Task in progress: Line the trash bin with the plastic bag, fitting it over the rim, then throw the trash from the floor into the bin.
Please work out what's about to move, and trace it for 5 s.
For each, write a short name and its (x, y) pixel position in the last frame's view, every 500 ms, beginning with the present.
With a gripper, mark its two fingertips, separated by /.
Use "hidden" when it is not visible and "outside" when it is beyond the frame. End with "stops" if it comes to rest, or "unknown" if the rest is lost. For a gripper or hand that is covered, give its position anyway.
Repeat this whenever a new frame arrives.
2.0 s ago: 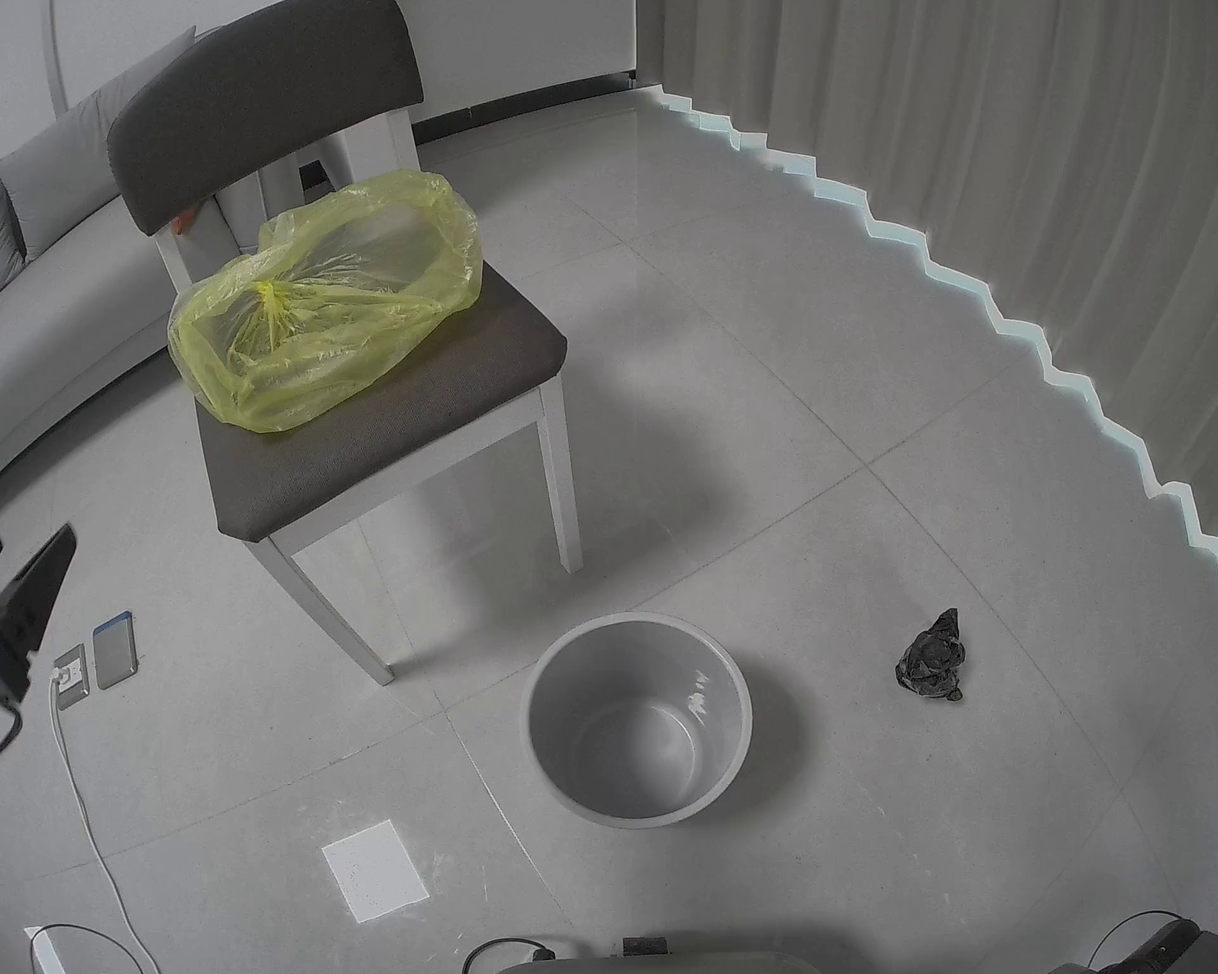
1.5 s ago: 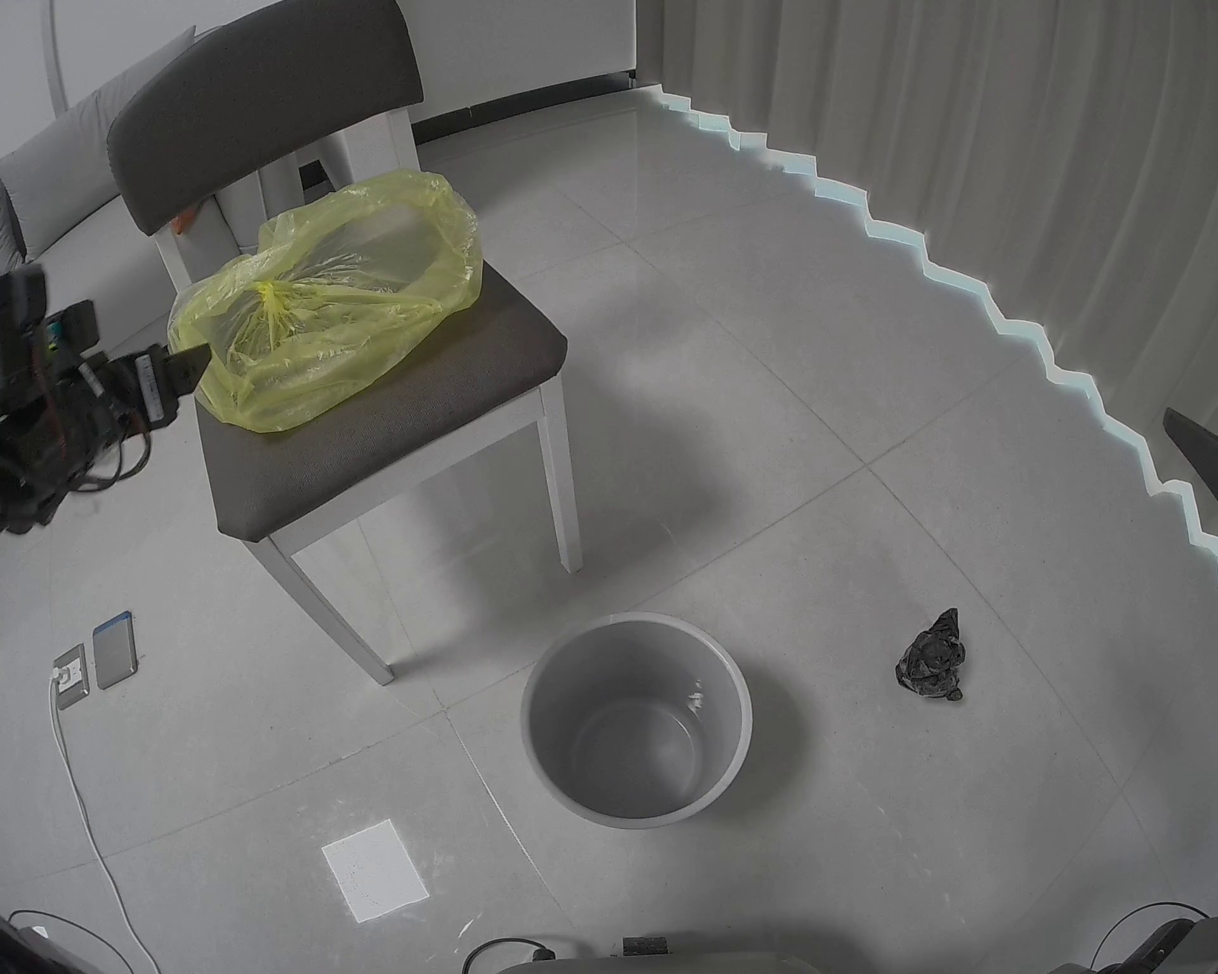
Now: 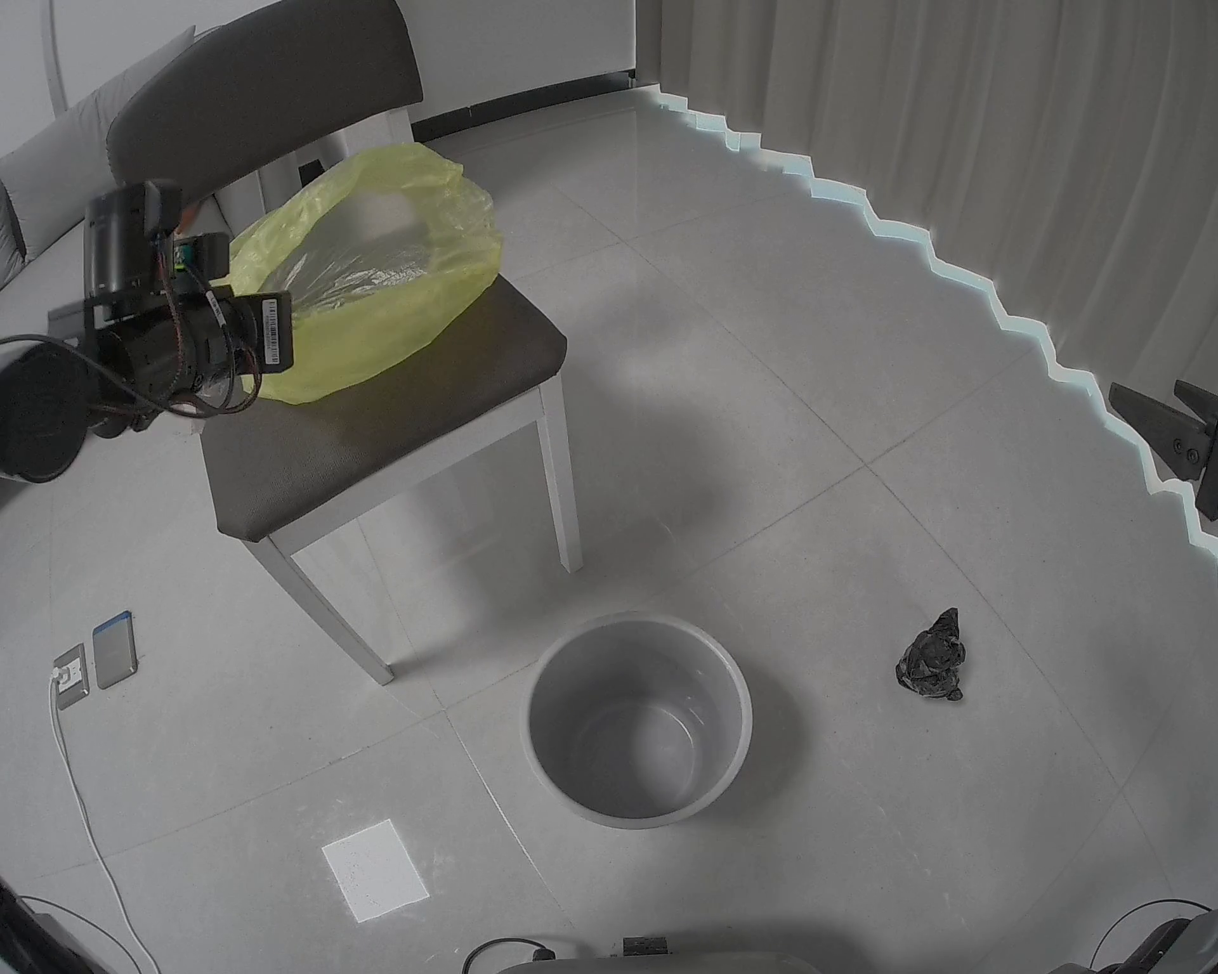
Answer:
yellow plastic bag: (362, 274) (423, 350) (619, 405) (701, 413) (742, 404) (749, 396) (742, 428) (716, 522) (686, 630) (667, 695) (655, 731)
robot's left gripper: (277, 322)/(282, 322) (385, 237)/(391, 241) (497, 373)/(502, 381) (613, 329)/(619, 338) (646, 275)/(653, 283) (646, 273)/(653, 280) (591, 288)/(599, 289) (579, 578)/(586, 579) (566, 640)/(572, 640) (536, 765)/(541, 765) (531, 777)/(536, 777)
robot's right gripper: (1116, 387)/(1177, 387) (1075, 378)/(1137, 371) (1050, 314)/(1112, 316) (925, 353)/(996, 360) (919, 450)/(992, 443) (943, 479)/(954, 476) (935, 490)/(939, 489) (851, 548)/(855, 547) (799, 624)/(803, 622) (771, 674)/(775, 673) (768, 701)/(771, 699)

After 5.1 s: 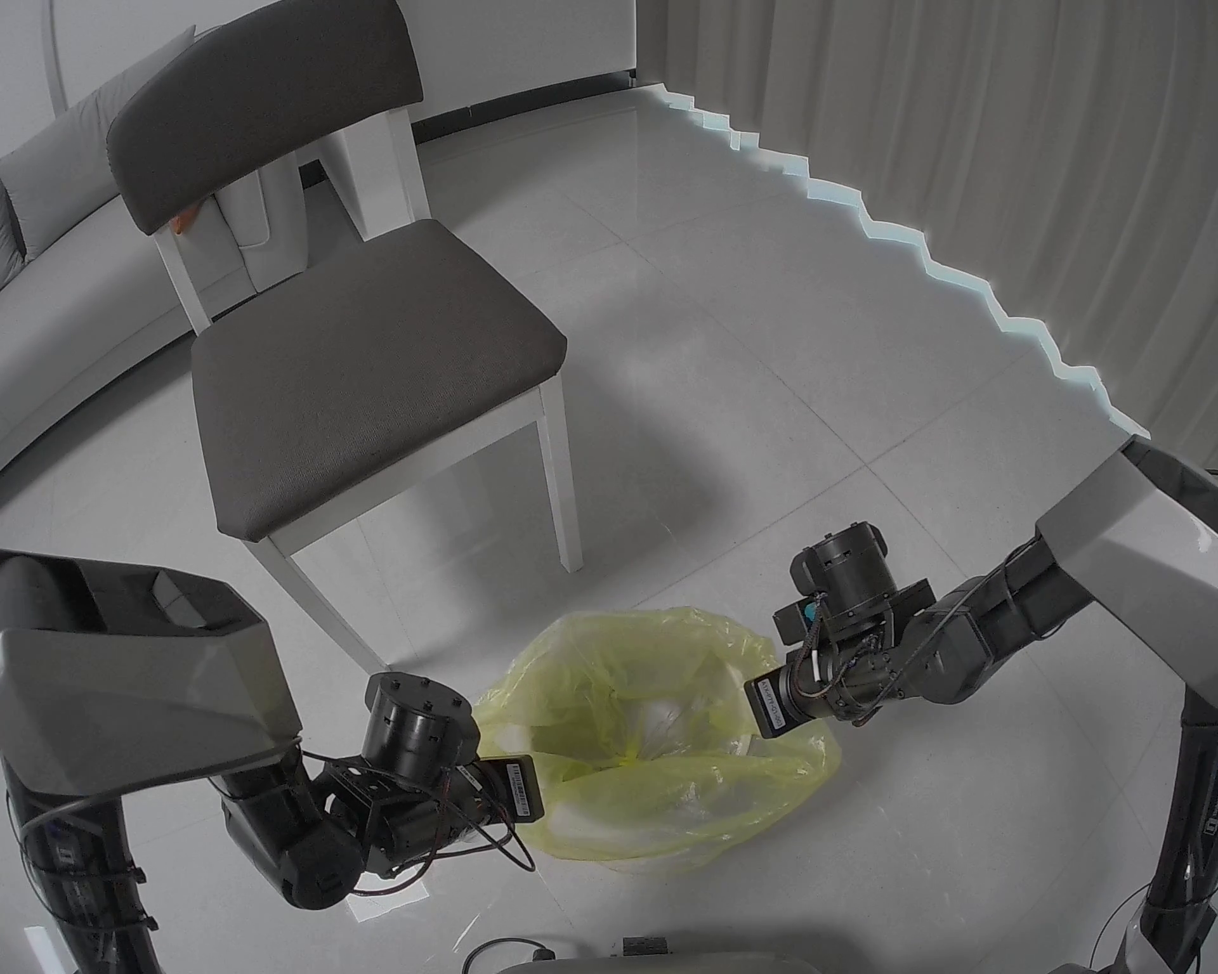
yellow plastic bag: (653, 738) (630, 708) (627, 700) (625, 694) (626, 704) (628, 704) (630, 704) (634, 706) (638, 707) (636, 711) (629, 724)
robot's left gripper: (527, 770)/(532, 770) (495, 727)/(500, 726) (498, 729)/(502, 728) (498, 696)/(502, 695) (474, 706)/(531, 698) (456, 703)/(540, 691) (449, 703)/(532, 691) (450, 705)/(533, 693) (451, 701)/(534, 689) (431, 693)/(512, 681) (422, 699)/(500, 688)
robot's right gripper: (756, 697)/(760, 696) (729, 662)/(732, 660) (732, 662)/(736, 660) (712, 641)/(784, 617) (679, 600)/(760, 571) (692, 591)/(699, 589) (692, 600)/(711, 591) (668, 623)/(739, 590) (713, 591)/(716, 589) (685, 607)/(704, 599) (702, 624)/(774, 594)

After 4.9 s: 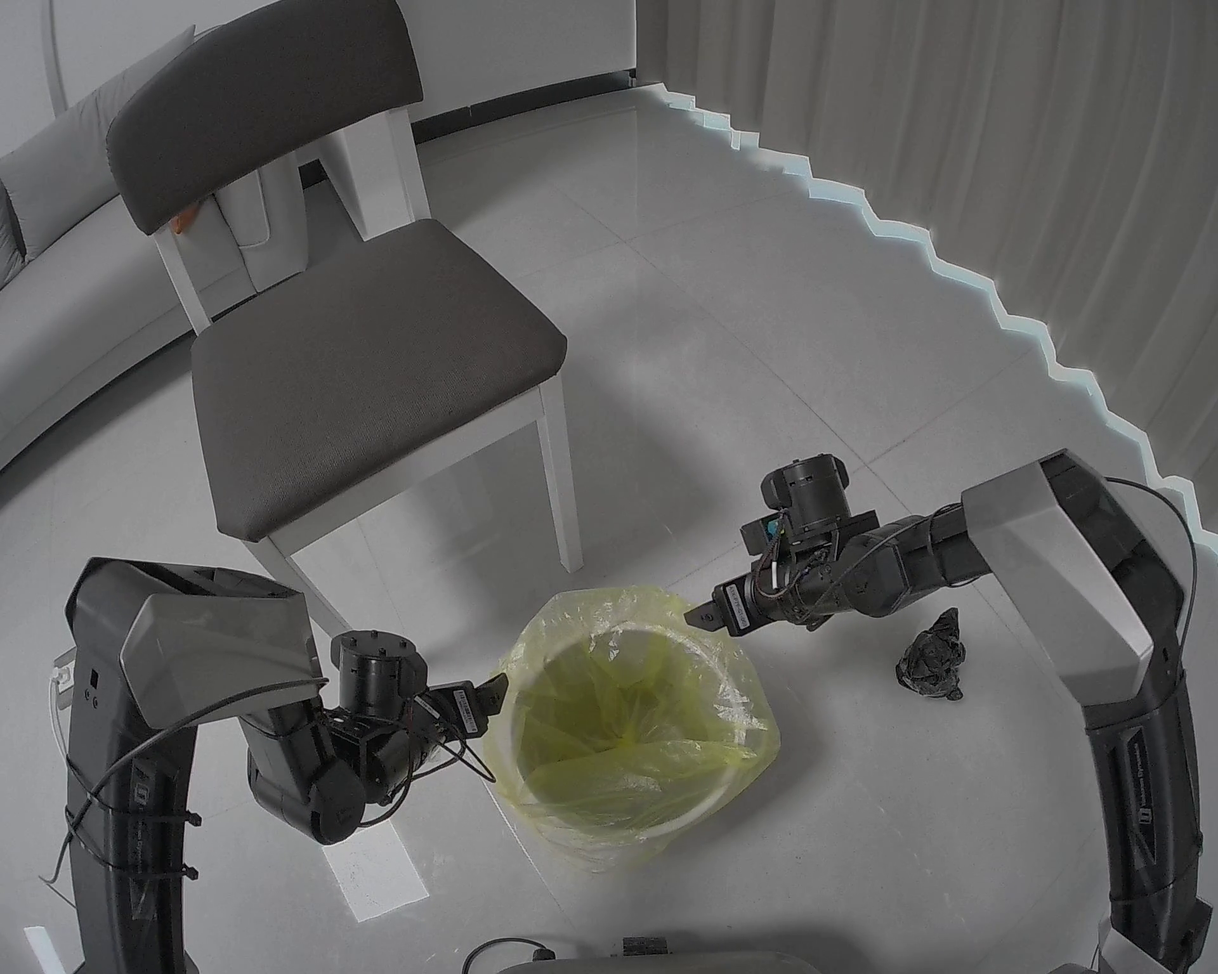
robot's left gripper: (426, 694)/(505, 683) (421, 716)/(497, 706) (414, 706)/(491, 696) (412, 704)/(490, 693) (404, 693)/(483, 683) (410, 688)/(490, 678) (416, 689)/(497, 680) (414, 682)/(495, 672) (405, 679)/(485, 669) (393, 683)/(474, 673) (395, 681)/(477, 672)
robot's right gripper: (689, 615)/(760, 585) (740, 657)/(811, 621) (742, 674)/(809, 641) (705, 643)/(778, 597) (603, 720)/(673, 663) (625, 792)/(684, 729) (648, 796)/(712, 728) (826, 658)/(895, 616) (919, 643)/(979, 612) (924, 641)/(980, 614) (941, 642)/(949, 638)

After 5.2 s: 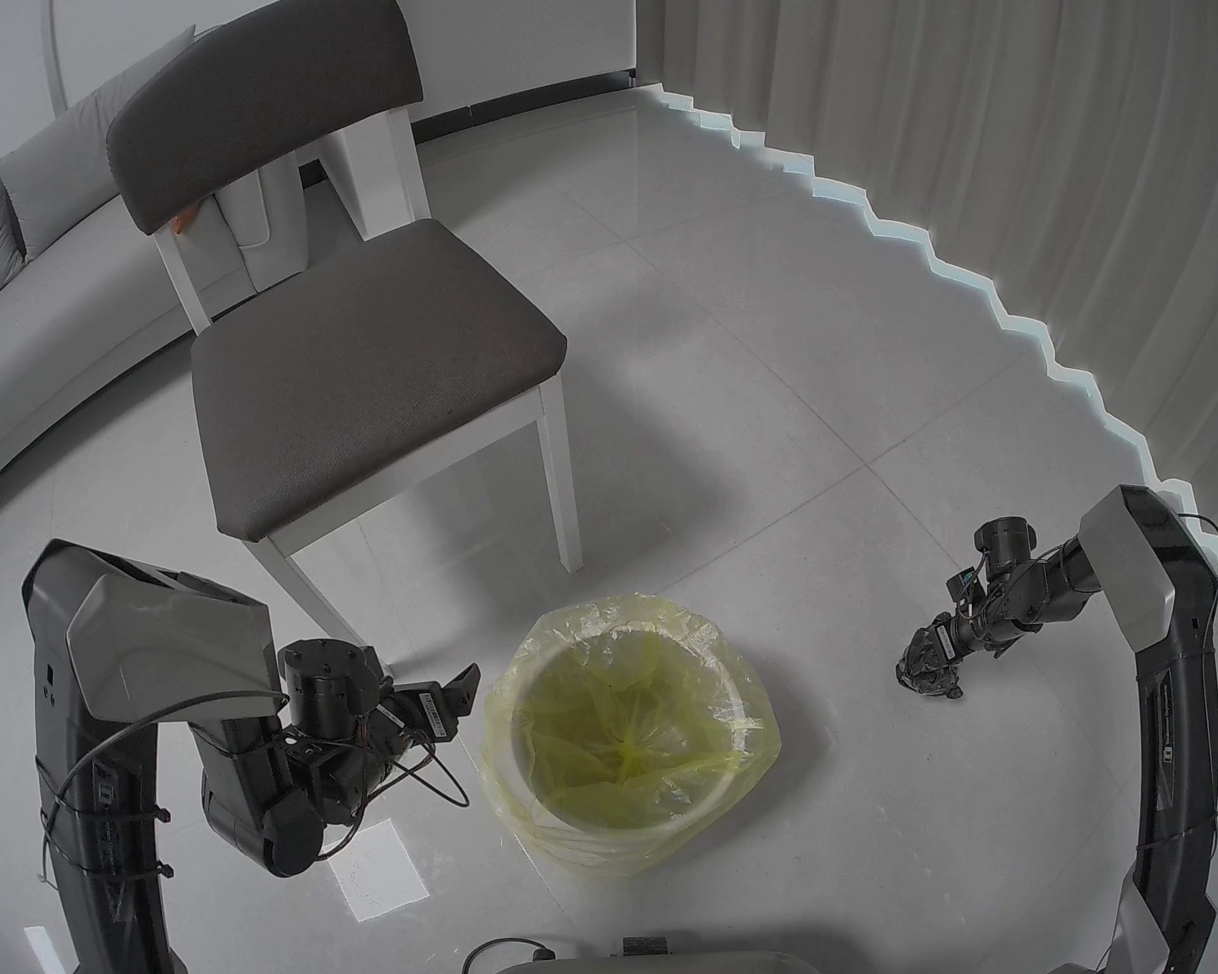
crumpled black trash: (933, 658) (931, 672) (857, 621) (741, 642) (636, 697) (647, 731) (658, 768) (604, 737) (583, 746) (657, 711) (640, 717)
robot's left gripper: (394, 683)/(476, 675) (394, 686)/(476, 678) (398, 690)/(480, 683) (400, 702)/(483, 695) (401, 703)/(484, 697) stops
robot's right gripper: (944, 642)/(946, 641) (956, 642)/(959, 640) (936, 578)/(939, 576) (719, 598)/(723, 594) (644, 674)/(647, 669) (667, 736)/(670, 732) (681, 775)/(685, 771) (611, 737)/(614, 733) (576, 725)/(579, 721) (672, 679)/(676, 676) (681, 670)/(684, 667)

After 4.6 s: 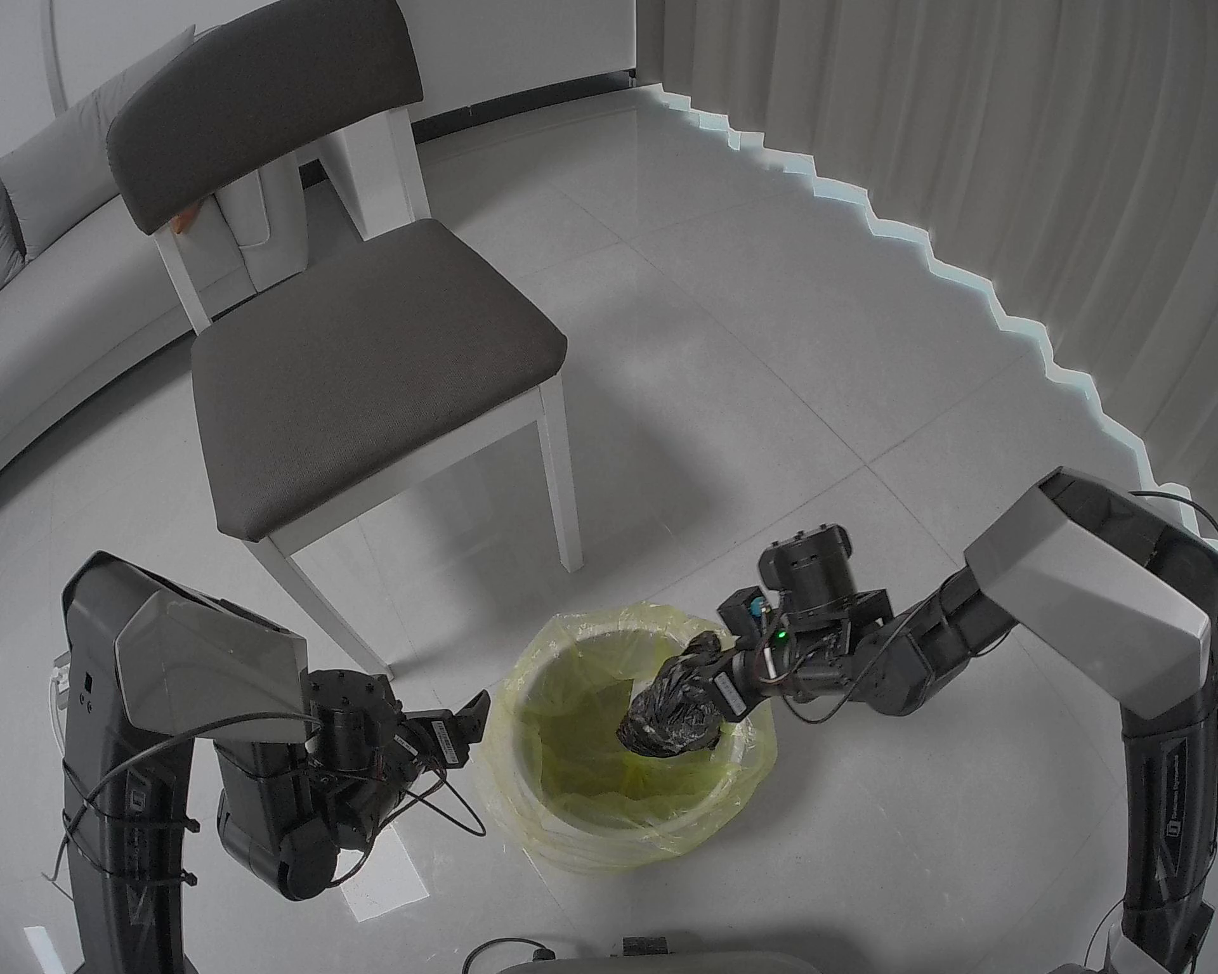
crumpled black trash: (674, 702) (632, 721) (630, 742) (643, 763) stops
robot's left gripper: (404, 708)/(486, 702) (400, 713)/(483, 707) (398, 712)/(481, 705) (404, 706)/(487, 700) (434, 691)/(515, 691) (431, 693)/(507, 692) (428, 676)/(507, 675) (420, 671)/(500, 670) (400, 658)/(483, 654) (393, 642)/(477, 637) (380, 638)/(465, 632)
robot's right gripper: (701, 667)/(704, 664) (655, 684)/(658, 681) (627, 727)/(631, 724) (602, 720)/(668, 662) (728, 654)/(798, 607) (758, 659)/(826, 615) (757, 699)/(821, 655) (733, 703)/(793, 662) (758, 693)/(818, 649) (745, 590)/(814, 553) (667, 599)/(736, 568)

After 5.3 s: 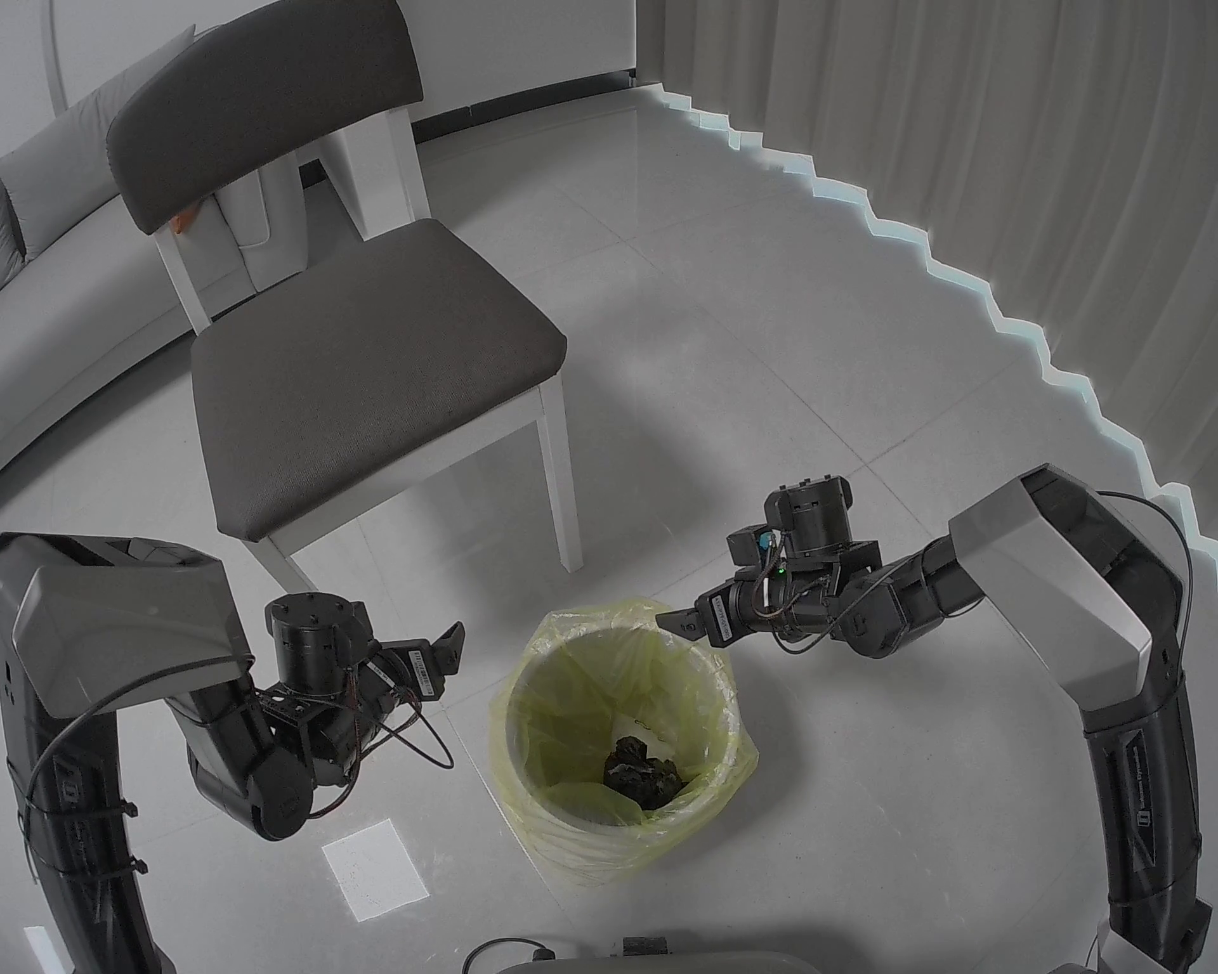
yellow plastic bag: (620, 734) (622, 734) (622, 737) (622, 737) (621, 736) (620, 736) (620, 736) (614, 731) (604, 716) stops
grey round trash bin: (622, 732) (622, 732) (619, 735) (619, 735) (619, 734) (619, 734) (619, 734) (615, 726) (607, 706) stops
crumpled black trash: (641, 770) (641, 770) (640, 773) (639, 773) (639, 772) (639, 772) (639, 772) (639, 762) (638, 737) stops
robot's left gripper: (375, 640)/(461, 633) (374, 640)/(459, 634) (378, 648)/(463, 642) (376, 651)/(461, 645) (380, 649)/(464, 644) (383, 650)/(468, 645) (385, 657)/(469, 653) (381, 657)/(465, 652) (382, 666)/(466, 663) (399, 694)/(482, 695) (410, 704)/(490, 706)
robot's right gripper: (661, 616)/(728, 584) (686, 622)/(750, 592) (696, 639)/(758, 609) (696, 640)/(757, 611) (757, 602)/(821, 574) (772, 727)/(835, 678) (736, 787)/(795, 732) (715, 753)/(772, 704) (709, 695)/(766, 655) (766, 698)/(821, 657) (811, 677)/(868, 629)

